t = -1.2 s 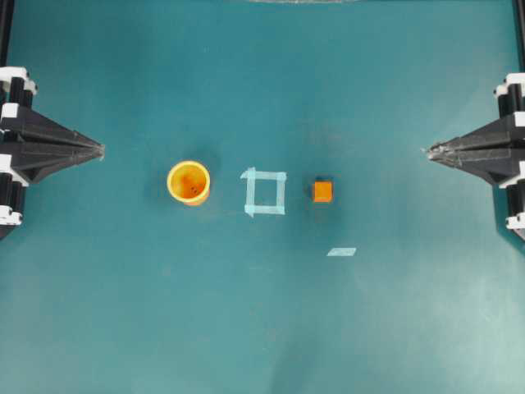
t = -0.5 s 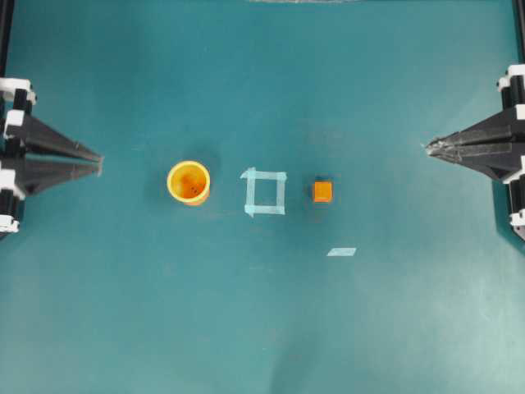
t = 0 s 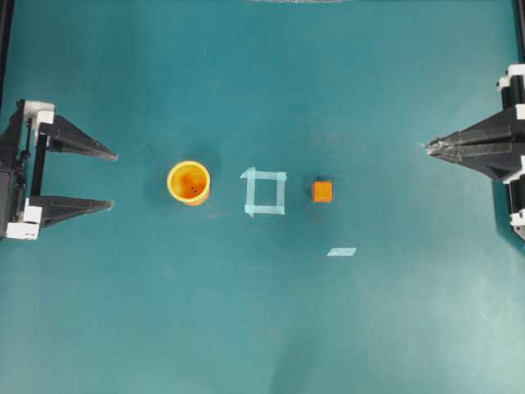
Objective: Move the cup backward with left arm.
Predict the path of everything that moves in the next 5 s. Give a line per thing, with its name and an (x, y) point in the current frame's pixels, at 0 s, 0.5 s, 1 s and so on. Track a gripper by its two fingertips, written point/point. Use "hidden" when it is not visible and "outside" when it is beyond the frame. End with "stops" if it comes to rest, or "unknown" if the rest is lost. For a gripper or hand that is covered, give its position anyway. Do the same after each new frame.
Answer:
orange cup: (189, 183) (189, 183) (189, 183) (190, 183) (192, 184) (193, 184) (194, 183) (201, 165) (204, 123) (208, 79) (204, 41)
robot's left gripper: (118, 148)/(111, 208) (119, 133)/(121, 188) (151, 142)/(153, 195) (181, 163)/(180, 215) (187, 160)/(188, 211) (202, 157)/(203, 207) (202, 163)/(203, 204) (208, 146)/(210, 188) (210, 97)/(219, 136) (207, 57)/(222, 93) (201, 16)/(222, 49)
robot's right gripper: (439, 159)/(437, 137) (443, 157)/(441, 135) (445, 156)/(443, 134) (453, 153)/(451, 130) stops

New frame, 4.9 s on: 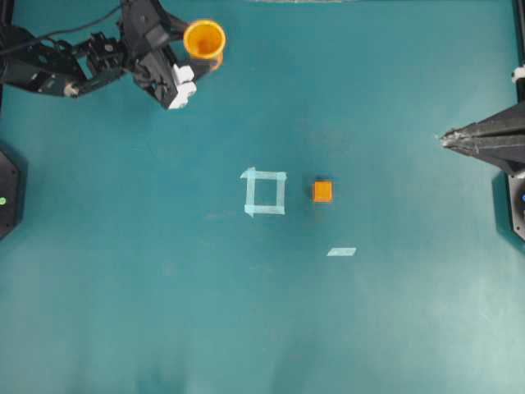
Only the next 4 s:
orange cup: (205, 44) (199, 25) (198, 25) (197, 22) (196, 21) (196, 20) (196, 19) stops
robot's left gripper: (204, 21)/(223, 55) (197, 5)/(219, 36) (196, 4)/(219, 35) (194, 1)/(217, 32) outside/(217, 30) outside/(216, 30) outside/(216, 27) stops

